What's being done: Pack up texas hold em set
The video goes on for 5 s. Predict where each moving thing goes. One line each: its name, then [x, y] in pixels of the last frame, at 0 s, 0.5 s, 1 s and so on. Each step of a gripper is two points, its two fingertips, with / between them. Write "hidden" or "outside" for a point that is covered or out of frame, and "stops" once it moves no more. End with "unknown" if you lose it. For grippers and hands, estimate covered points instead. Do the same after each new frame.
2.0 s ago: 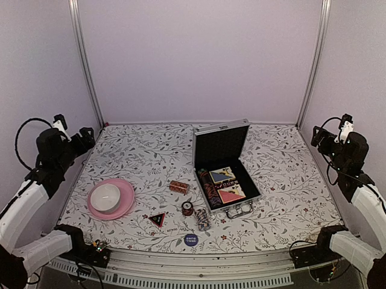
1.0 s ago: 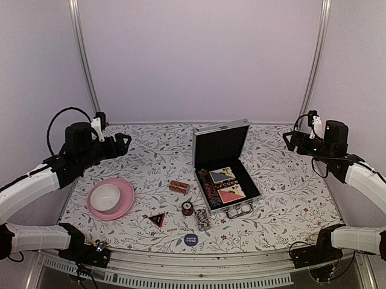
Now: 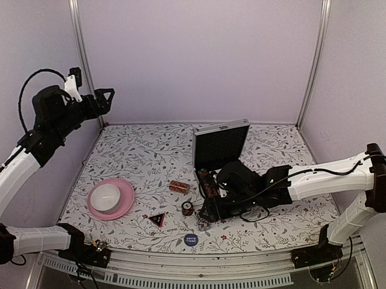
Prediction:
blue and white chip roll: [203, 219] [203, 219] [203, 219] [203, 219] [203, 219] [203, 219] hidden hidden [247, 172] [240, 172] [238, 173]
robot's left gripper: [95, 98]/[115, 92] [93, 116]/[114, 117] [92, 119]/[113, 120] [91, 119]/[113, 121] [91, 119]/[113, 121] [91, 119]/[113, 121] [91, 119]/[113, 121] [92, 122]/[114, 124] [93, 102]/[114, 103] [93, 114]/[115, 116] [92, 114]/[114, 116]
robot's right gripper: [200, 215]/[217, 211] [188, 218]/[204, 214] [192, 219]/[206, 215] [193, 221]/[206, 216] [191, 222]/[203, 217] [192, 222]/[202, 217] [192, 218]/[202, 213] [236, 176]/[246, 173] [246, 171]/[254, 169] [235, 169]/[243, 167] [235, 169]/[243, 167]

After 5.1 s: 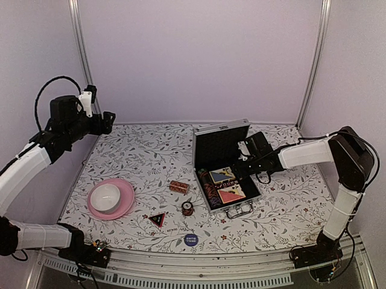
robot's right gripper: [235, 169]/[242, 167] [232, 168]/[243, 165] [240, 167]/[253, 164] [243, 174]/[257, 173] [240, 160]/[254, 159] [237, 156]/[251, 155] [241, 165]/[255, 164] [247, 171]/[262, 170] [247, 178]/[262, 177] [244, 180]/[259, 180] [242, 179]/[257, 179]

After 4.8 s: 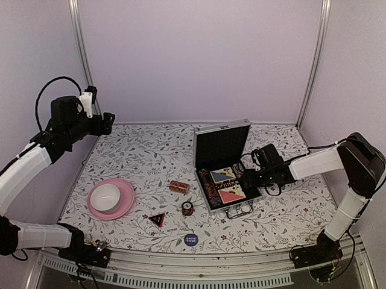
robot's left gripper: [91, 115]/[114, 117] [91, 115]/[114, 117] [94, 118]/[116, 119] [135, 161]/[156, 160] [168, 188]/[190, 192] [171, 182]/[193, 189] [168, 184]/[189, 191] [168, 186]/[190, 193] [170, 183]/[189, 190] stops
robot's right gripper: [242, 179]/[257, 179] [242, 178]/[257, 178] [251, 168]/[267, 169] [269, 160]/[285, 164] [271, 162]/[287, 166] [272, 163]/[288, 167] stops

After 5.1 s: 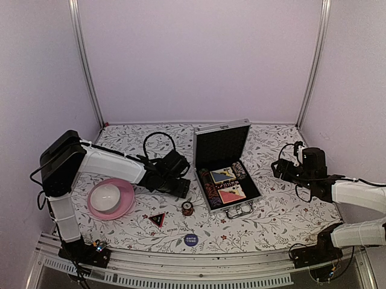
red chip roll: hidden hidden [188, 179] [217, 187] [221, 191] [221, 190] [229, 183] [244, 171] [248, 182] stops
robot's left gripper: [171, 185]/[187, 189] [168, 185]/[183, 190] [179, 170]/[194, 181] [212, 174]/[225, 194] [214, 174]/[227, 194] [215, 173]/[228, 193] [210, 167]/[229, 193] [149, 139]/[172, 147] [89, 113]/[110, 110] [88, 118]/[109, 117] [89, 118]/[110, 117]
robot's right gripper: [273, 164]/[288, 169] [273, 164]/[288, 169] [262, 154]/[274, 157] [238, 167]/[243, 169] [219, 184]/[222, 184] [215, 184]/[217, 184] [215, 181]/[217, 181] [244, 174]/[252, 174] [246, 185]/[254, 184] [240, 185]/[248, 183] [242, 185]/[250, 183]

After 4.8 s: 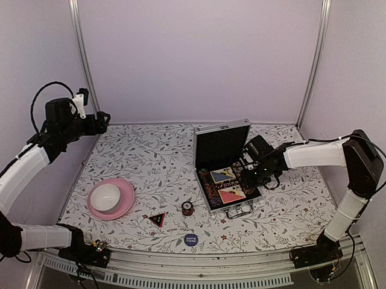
robot's left gripper: [89, 118]/[109, 117] [90, 118]/[110, 117] [91, 119]/[111, 118] [91, 119]/[112, 118] [91, 120]/[112, 119] [91, 120]/[112, 119] [91, 120]/[112, 119] [92, 120]/[112, 119] [92, 122]/[112, 121] [108, 132]/[129, 133] [138, 159]/[157, 163]
robot's right gripper: [241, 185]/[250, 183] [241, 183]/[249, 181] [240, 182]/[249, 180] [237, 167]/[252, 166] [249, 186]/[264, 185] [250, 187]/[266, 187] [250, 189]/[266, 189] [249, 188]/[265, 187] [252, 179]/[268, 179] [253, 167]/[271, 165] [250, 169]/[267, 167]

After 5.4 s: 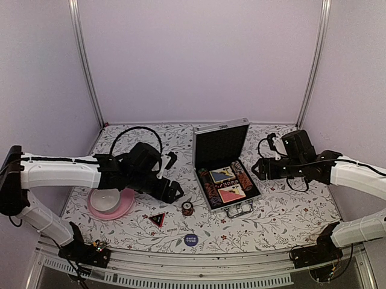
short dark chip stack: [188, 208] hidden hidden hidden hidden hidden hidden hidden [204, 197] [208, 197] [212, 195]
robot's left gripper: [164, 186]/[183, 194] [184, 196]/[203, 208] [181, 201]/[199, 213] [180, 203]/[196, 213] [180, 206]/[194, 215] [182, 207]/[193, 215] [184, 208]/[192, 214] [188, 203]/[196, 210] [199, 193]/[207, 200] [203, 191]/[211, 198] [204, 190]/[212, 198]
robot's right gripper: [252, 169]/[270, 168] [253, 169]/[271, 168] [253, 169]/[271, 169] [254, 169]/[271, 169] [254, 170]/[271, 170] [254, 170]/[272, 170] [254, 169]/[272, 169] [248, 169]/[262, 173] [229, 180]/[238, 189] [216, 185]/[222, 196] [213, 185]/[217, 196]

